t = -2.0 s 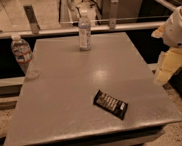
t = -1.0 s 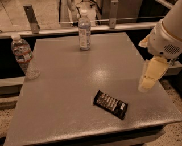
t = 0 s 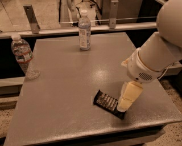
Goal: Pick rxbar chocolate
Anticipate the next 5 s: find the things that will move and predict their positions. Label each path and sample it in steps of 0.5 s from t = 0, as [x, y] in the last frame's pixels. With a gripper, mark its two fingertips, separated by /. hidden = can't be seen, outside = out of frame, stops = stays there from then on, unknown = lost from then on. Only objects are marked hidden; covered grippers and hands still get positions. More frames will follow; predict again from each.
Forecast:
black RXBAR chocolate bar: [110, 105] [110, 105] [110, 105] [110, 104] [111, 101] [111, 94] [110, 87] stops
robot gripper with yellow fingers: [121, 110]/[122, 64] [112, 116]/[116, 71] [106, 114]/[109, 80] [103, 109]/[105, 89] [103, 106]/[104, 91] [104, 94]/[104, 83] [107, 77]/[106, 74] [108, 66]/[106, 62] [110, 63]/[108, 59] [108, 77]/[109, 63] [107, 91]/[111, 63]

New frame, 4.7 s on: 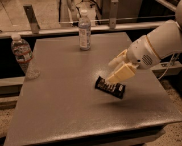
black RXBAR chocolate bar: [110, 88] [110, 88] [110, 88] [110, 88] [109, 89] [107, 92] [105, 96] stops
robot gripper with yellow fingers: [107, 82]/[109, 65] [107, 95]/[112, 63] [106, 101]/[111, 67] [104, 100]/[108, 76] [103, 96]/[105, 82] [103, 91]/[103, 83] [102, 83]/[101, 80] [102, 74]/[100, 71] [101, 80]/[99, 76] [97, 95]/[96, 84] [97, 112]/[98, 80]

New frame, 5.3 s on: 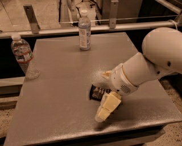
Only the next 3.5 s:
black RXBAR chocolate bar: [105, 96] [105, 96] [105, 96] [107, 98] [107, 99] [107, 93] [106, 74] [108, 60]
robot gripper with yellow fingers: [98, 120]/[102, 75] [97, 119]/[100, 78] [94, 111]/[96, 83] [94, 107]/[95, 88] [94, 106]/[94, 90] [94, 99]/[94, 83] [93, 78]/[93, 64] [96, 63]/[95, 48]

